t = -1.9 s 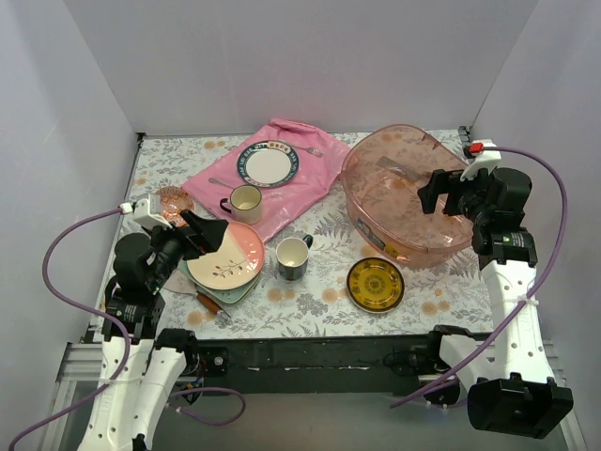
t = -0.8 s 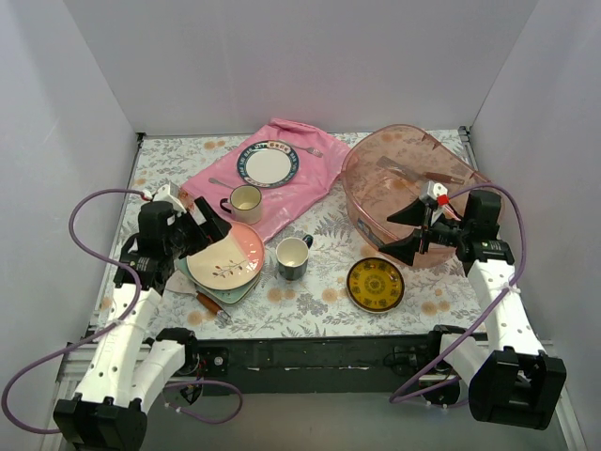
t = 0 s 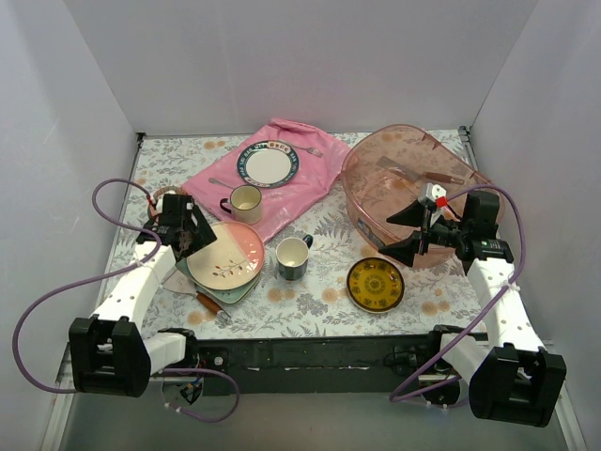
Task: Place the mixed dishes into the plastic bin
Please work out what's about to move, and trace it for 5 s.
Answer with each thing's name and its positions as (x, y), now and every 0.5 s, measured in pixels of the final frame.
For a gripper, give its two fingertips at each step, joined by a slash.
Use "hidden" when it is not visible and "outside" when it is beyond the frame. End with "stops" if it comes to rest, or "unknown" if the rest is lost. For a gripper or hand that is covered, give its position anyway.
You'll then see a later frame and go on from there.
cream and pink round plate: (225, 255) (225, 255) (227, 255) (233, 253) (239, 251) (240, 250) (239, 247) (237, 245) (236, 243) stops
robot's left gripper: (184, 253)/(208, 240) (182, 256)/(199, 244) (188, 257)/(204, 245) (196, 254)/(206, 246) (201, 251)/(206, 247) (205, 249)/(207, 247) (203, 249)/(205, 247) stops
robot's right gripper: (378, 247)/(386, 220) (378, 247)/(386, 220) (378, 248)/(385, 220) (377, 248)/(385, 221) (377, 249)/(384, 222) (377, 249)/(384, 222) (373, 254)/(378, 226) (299, 275)/(293, 242) (254, 287)/(250, 256) (242, 274)/(241, 253) (239, 261)/(239, 257)

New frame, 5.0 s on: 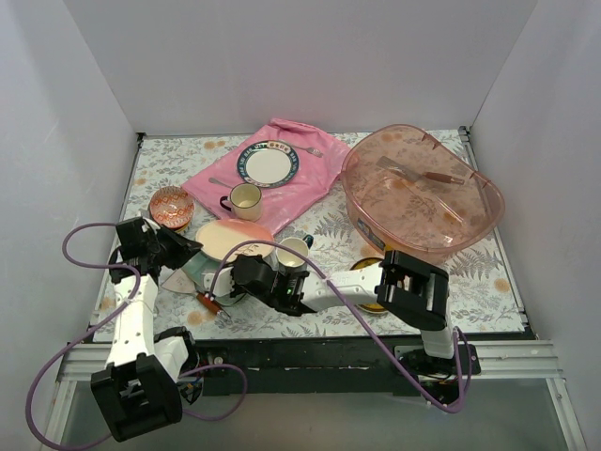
cream and pink round plate: (235, 240) (220, 231) (223, 208) (294, 164) hidden hidden hidden (398, 190) (397, 193) (394, 195) (392, 195)
robot's left gripper: (200, 247)/(201, 245) (180, 223)/(192, 204) (159, 200)/(177, 176) (167, 204)/(188, 184) (195, 229)/(214, 215) (200, 234)/(219, 223) stops
robot's right gripper: (239, 261)/(239, 257) (230, 253)/(231, 248) (223, 223)/(224, 217) (305, 176)/(306, 170) (400, 170)/(401, 165) (408, 192)/(410, 188) (404, 193)/(404, 189) (402, 203)/(403, 198) (399, 215)/(401, 203) (393, 224)/(396, 209) (387, 226)/(391, 209)

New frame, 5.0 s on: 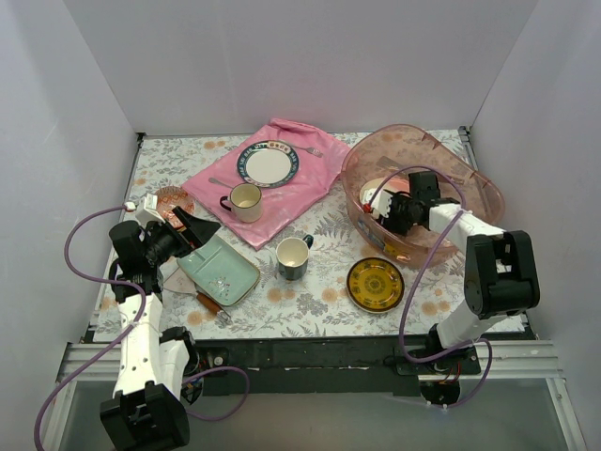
robot's left gripper: (200, 234)/(219, 224) (200, 234)/(219, 223) (200, 234)/(219, 223) (200, 234)/(218, 223) (192, 239)/(211, 223) (176, 249)/(195, 224) (177, 272)/(192, 245) (183, 271)/(192, 251) (186, 268)/(192, 254) (190, 265)/(192, 262) (189, 263)/(190, 261)
robot's right gripper: (388, 226)/(392, 209) (384, 217)/(390, 197) (379, 219)/(386, 200) (375, 203)/(384, 184) (380, 187)/(397, 168) (371, 223)/(382, 199) (370, 226)/(378, 202) stops

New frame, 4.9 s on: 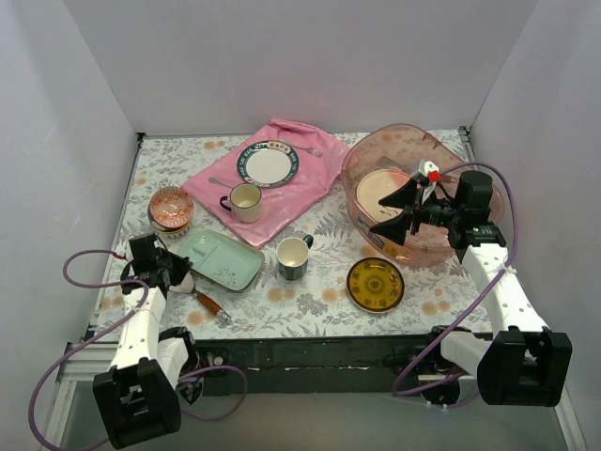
mint green divided tray: (221, 259) (220, 243) (227, 231) (257, 228) (295, 229) (328, 231) (340, 230) (342, 228) (361, 207) (387, 179) (394, 166)
robot's left gripper: (190, 264)/(191, 262) (188, 245)/(189, 243) (196, 231)/(197, 229) (217, 218)/(218, 217) (267, 221)/(268, 220) (304, 213)/(305, 213) (310, 211)/(311, 211) (304, 206)/(315, 202) (246, 203)/(273, 199) (205, 228)/(238, 225) (208, 234)/(242, 232)
robot's right gripper: (370, 226)/(378, 202) (370, 226)/(378, 202) (369, 227)/(377, 203) (371, 222)/(376, 197) (375, 206)/(379, 184) (353, 222)/(361, 211) (348, 226)/(355, 222) (353, 223)/(353, 223) (377, 203)/(377, 203) (404, 174)/(404, 174) (411, 164)/(411, 164)

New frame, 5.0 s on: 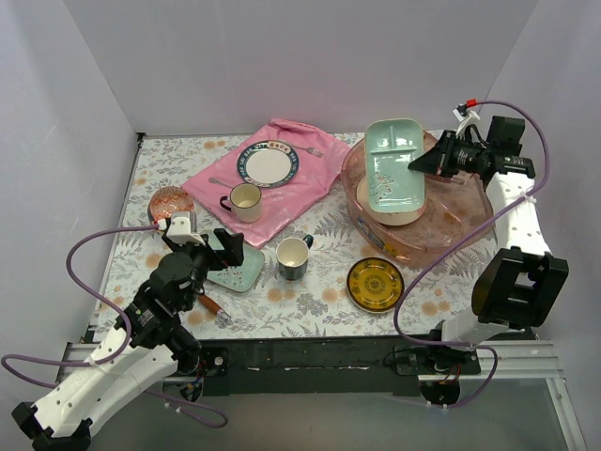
mint green divided tray: (394, 165) (396, 167) (396, 170) (396, 173) (396, 175) (395, 180) (390, 191) (388, 190) (389, 191) stops
robot's right gripper: (411, 164)/(411, 164) (412, 166)/(412, 166) (412, 168)/(412, 168) (411, 172)/(411, 172) (409, 178)/(410, 178) (408, 179)/(408, 179) (403, 190)/(403, 190) (402, 189)/(403, 189) (401, 188)/(405, 189) (400, 189)/(414, 191) (410, 174)/(428, 172)

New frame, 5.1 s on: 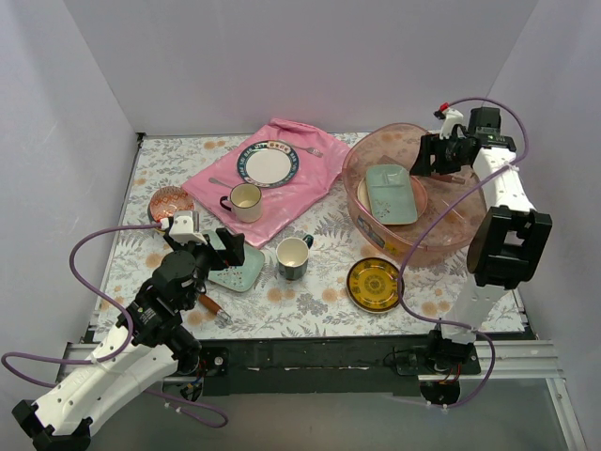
robot's left gripper: (208, 235)/(243, 233) (209, 235)/(243, 233) (211, 241)/(243, 237) (214, 249)/(241, 241) (213, 265)/(239, 250) (217, 277)/(242, 258) (216, 280)/(241, 259) (216, 280)/(240, 258) (216, 281)/(238, 258) (216, 286)/(235, 261) (218, 288)/(231, 267)
robot's right gripper: (411, 172)/(429, 169) (409, 169)/(426, 160) (395, 198)/(405, 183) (385, 226)/(391, 208) (384, 229)/(390, 210) stops

